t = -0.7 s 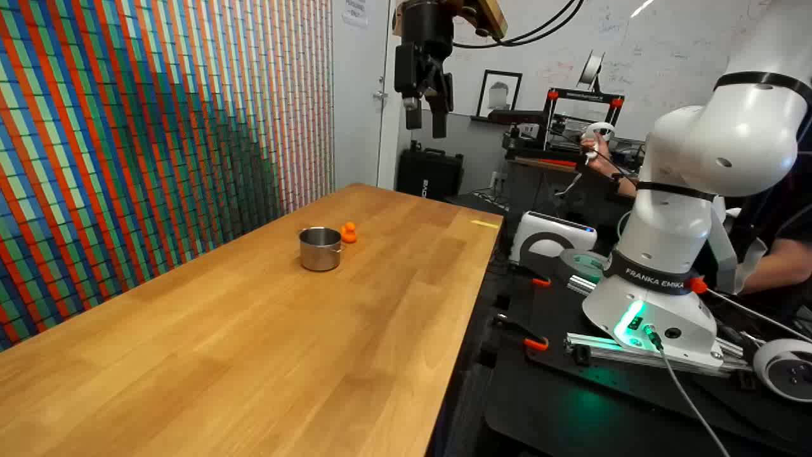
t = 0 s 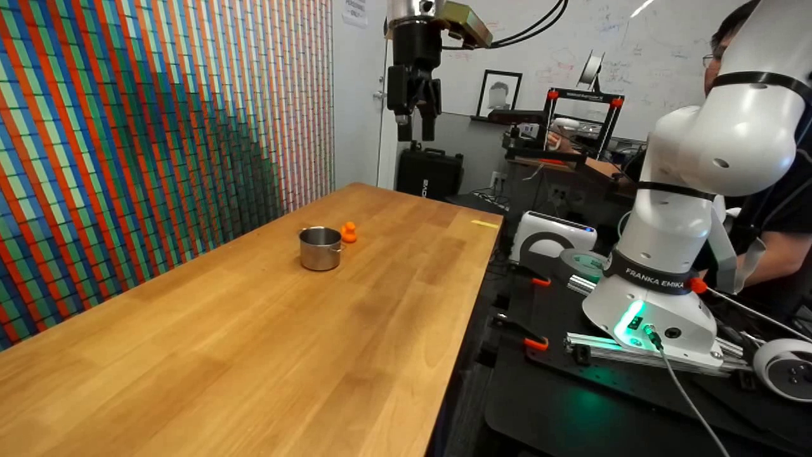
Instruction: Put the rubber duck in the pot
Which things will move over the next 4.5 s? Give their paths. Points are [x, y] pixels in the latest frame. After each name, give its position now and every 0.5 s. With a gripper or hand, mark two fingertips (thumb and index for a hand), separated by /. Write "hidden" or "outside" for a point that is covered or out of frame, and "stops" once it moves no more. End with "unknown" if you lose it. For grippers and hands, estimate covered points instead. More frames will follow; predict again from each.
orange rubber duck: [348, 234] [348, 234] [348, 234] [348, 233] [350, 233] [350, 230] [342, 219] [335, 207] [324, 216] [310, 243]
white VR controller: hidden hidden hidden [500, 169] [501, 175] [502, 177] [509, 164] [515, 152] [517, 143] [516, 138]
black robot gripper: [405, 141]/[428, 140] [388, 168]/[410, 161] [371, 194]/[392, 182] [358, 215]/[379, 200] [349, 225]/[373, 215] [341, 232]/[366, 225] [334, 223]/[355, 217] [327, 215]/[344, 210] [314, 214]/[333, 208] [296, 219]/[322, 211]
operator's hand: outside outside outside [500, 167]/[490, 171] [501, 174]/[491, 177] [504, 177]/[492, 180] [509, 168]/[498, 170] [515, 158]/[504, 161] [517, 149]/[505, 151] [517, 141]/[504, 143]

